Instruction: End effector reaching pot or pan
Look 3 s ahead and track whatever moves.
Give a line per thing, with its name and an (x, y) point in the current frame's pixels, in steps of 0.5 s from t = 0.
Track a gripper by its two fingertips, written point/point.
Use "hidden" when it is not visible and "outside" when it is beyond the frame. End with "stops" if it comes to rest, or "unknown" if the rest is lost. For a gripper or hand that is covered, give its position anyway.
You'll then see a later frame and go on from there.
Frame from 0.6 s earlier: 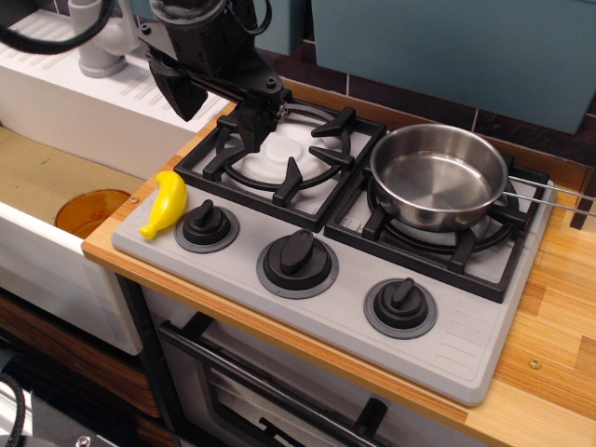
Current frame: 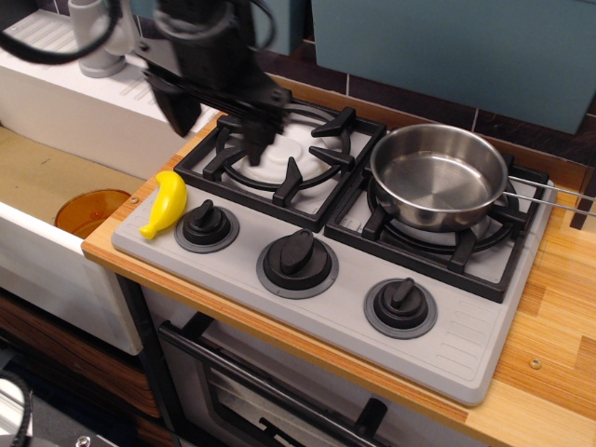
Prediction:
black robot gripper: (183, 136)/(254, 165) (224, 133)/(308, 159) (292, 128)/(376, 156) (325, 126)/(406, 149) (343, 126)/(422, 148) (341, 131)/(416, 157) (339, 133)/(412, 162)

